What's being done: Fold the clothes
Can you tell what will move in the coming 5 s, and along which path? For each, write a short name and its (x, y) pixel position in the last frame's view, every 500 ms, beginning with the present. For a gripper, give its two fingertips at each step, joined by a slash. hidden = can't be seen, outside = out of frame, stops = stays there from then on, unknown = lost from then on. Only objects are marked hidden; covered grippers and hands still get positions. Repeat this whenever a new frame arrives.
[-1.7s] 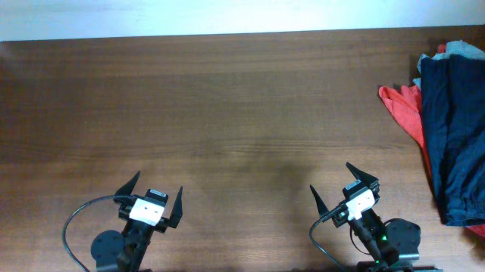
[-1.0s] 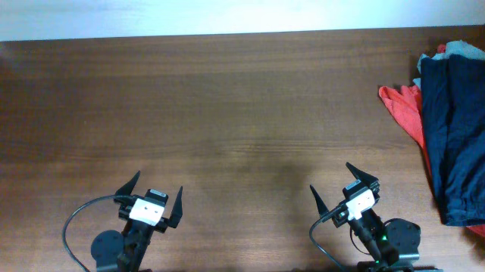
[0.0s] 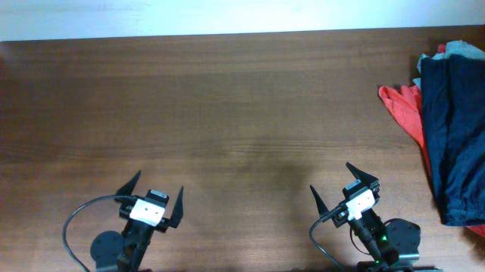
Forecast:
navy blue shorts: (459, 138) (459, 138) (459, 138) (459, 138) (459, 138) (459, 137) (444, 131) (368, 113) (311, 110) (310, 111) (293, 109)
robot's left gripper: (143, 172)/(182, 188) (161, 168)/(198, 196) (156, 122)/(188, 141) (153, 135)/(185, 140) (150, 142)/(183, 146) (149, 142)/(183, 146) (149, 142)/(183, 146) (120, 116)/(163, 121) (105, 121)/(152, 124) (137, 122)/(177, 125) (138, 119)/(177, 123)
robot's right gripper: (312, 186)/(346, 164) (307, 191)/(339, 163) (306, 168)/(333, 140) (376, 115)/(406, 134) (447, 173)/(469, 200) (455, 189)/(455, 189) (455, 110)/(455, 110) (307, 79)/(308, 79) (218, 120)/(242, 116) (354, 143)/(382, 159) (317, 181)/(317, 181)

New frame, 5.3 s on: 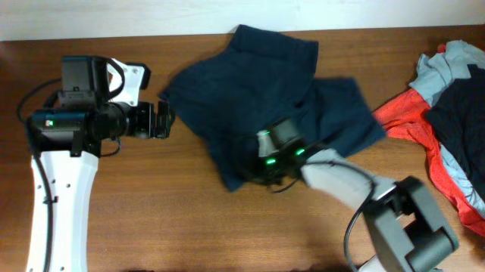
navy blue shorts: (267, 105) (232, 144) (232, 144) (232, 144) (232, 144) (231, 144) (231, 136) (255, 156) (267, 167) stops
robot's left gripper: (133, 111)/(174, 116) (124, 111)/(167, 115) (115, 132)/(159, 128) (139, 199)/(176, 184) (155, 232)/(183, 216) (172, 214)/(172, 214) (154, 187)/(155, 186) (131, 174)/(136, 172) (153, 166)/(162, 164) (212, 225)/(232, 231) (205, 210)/(205, 210)
robot's right gripper: (238, 177)/(238, 177) (203, 176)/(217, 176) (314, 165)/(336, 172) (329, 192)/(353, 202) (327, 196)/(348, 206) (330, 192)/(331, 192) (348, 172)/(348, 172) (378, 159)/(379, 159) (349, 133)/(349, 133) stops

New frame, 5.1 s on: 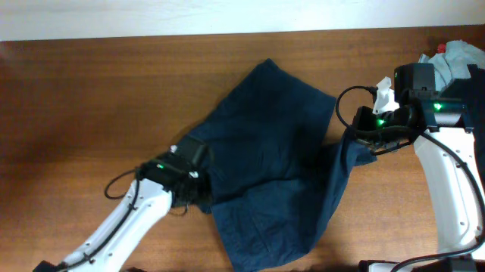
navy blue shorts: (267, 167) (257, 162) (245, 150) (241, 145) (241, 145) (241, 145) (240, 145) (239, 145) (246, 147) (231, 147) (218, 141)
robot's left gripper: (199, 193)/(199, 193) (181, 159)/(181, 159) (158, 106)/(158, 106) (159, 110)/(162, 110) (166, 169)/(176, 168) (183, 247)/(204, 243) (202, 241)/(208, 240) (171, 217)/(171, 217) (141, 188)/(142, 188) (134, 159)/(136, 159) (119, 161)/(121, 161)
robot's right gripper: (349, 134)/(350, 134) (349, 134)/(350, 134) (349, 134)/(349, 134) (349, 131)/(349, 131) (349, 131)/(349, 132) (349, 131)/(349, 131) (349, 131)/(349, 132) (355, 139)/(355, 140) (347, 109)/(347, 109) (304, 84)/(304, 84) (279, 70)/(279, 70)

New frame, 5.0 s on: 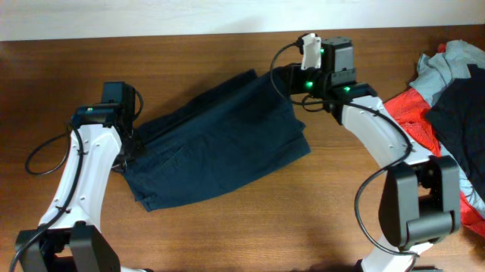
navy blue shorts: (218, 141) (214, 142) (211, 142) (211, 142) (211, 139) (211, 134) (210, 134) (210, 134) (210, 134) (214, 135) (210, 136)
robot's left gripper: (120, 162)/(122, 161) (124, 161)/(127, 160) (97, 176)/(131, 161) (130, 136)/(146, 133) (159, 153)/(167, 153) (148, 120)/(167, 119) (125, 123)/(149, 117) (73, 159)/(108, 136) (120, 190)/(147, 168) (134, 174)/(157, 155) (145, 177)/(146, 177)
robot's right gripper: (280, 70)/(280, 70) (271, 75)/(271, 75) (262, 82)/(287, 81) (305, 103)/(307, 103) (272, 142)/(274, 141) (297, 166)/(297, 166) (282, 141)/(310, 137) (286, 123)/(319, 117) (286, 126)/(320, 121) stops

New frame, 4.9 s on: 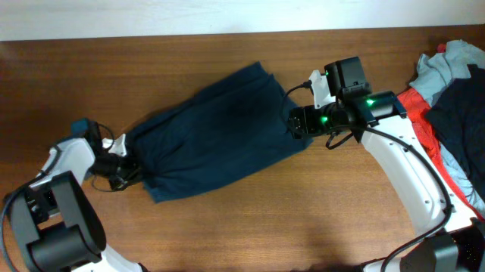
navy blue shorts: (217, 136) (164, 134) (192, 125) (204, 121) (216, 116) (229, 118) (242, 121) (250, 123) (253, 123) stops
robot's left gripper: (152, 175)/(152, 175) (95, 133)/(96, 132) (146, 104)/(147, 104) (182, 109)/(183, 109) (177, 96)/(178, 96) (203, 69)/(204, 69) (232, 87)/(233, 87) (260, 111)/(261, 111) (256, 111)/(284, 117) (213, 82)/(226, 83) (221, 121)/(229, 120)
robot's right gripper: (289, 125)/(321, 120) (280, 118)/(299, 114) (274, 122)/(289, 121) (285, 119)/(288, 119) (250, 121)/(250, 121) (246, 137)/(246, 137) (250, 137)/(251, 137) (256, 139)/(260, 141) (309, 111)/(314, 114) (293, 95)/(293, 95) (263, 125)/(263, 125)

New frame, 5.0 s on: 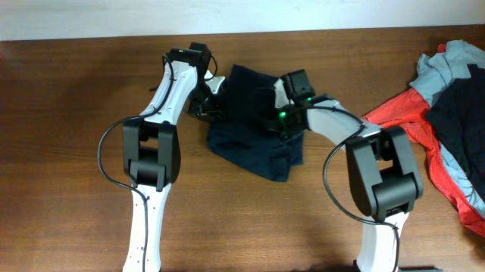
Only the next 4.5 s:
navy blue shorts: (256, 123) (278, 132) (289, 137) (250, 125) (156, 130) (110, 143) stops
robot's left gripper: (221, 121)/(229, 120) (215, 119)/(224, 116) (254, 116)/(270, 116) (226, 120)/(227, 120) (122, 140)/(123, 139) (75, 170)/(82, 154) (9, 146)/(29, 128) (65, 164)/(90, 150) (86, 151)/(95, 148) (112, 159)/(112, 159)
robot's right gripper: (263, 125)/(263, 125) (283, 128)/(284, 128) (298, 100)/(307, 97) (300, 109)/(309, 106) (301, 108)/(310, 106) stops

